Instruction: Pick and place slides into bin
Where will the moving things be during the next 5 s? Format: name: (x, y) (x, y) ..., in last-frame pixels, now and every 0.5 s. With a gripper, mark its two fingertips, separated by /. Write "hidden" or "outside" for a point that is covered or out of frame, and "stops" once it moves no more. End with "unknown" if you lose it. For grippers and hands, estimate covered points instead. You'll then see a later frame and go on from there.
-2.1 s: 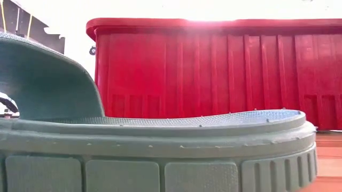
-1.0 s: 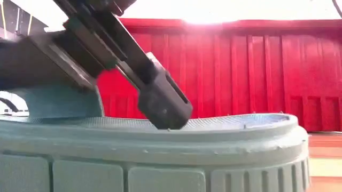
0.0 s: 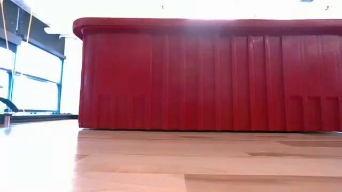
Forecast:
right gripper: outside outside (163, 56)/(168, 58) (174, 75)/(180, 76) (174, 75)/(191, 78) (178, 79)/(202, 81) outside outside outside outside outside

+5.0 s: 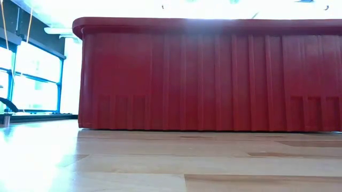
green slide sandal: hidden hidden hidden hidden hidden hidden hidden hidden hidden (41, 28) (137, 17)

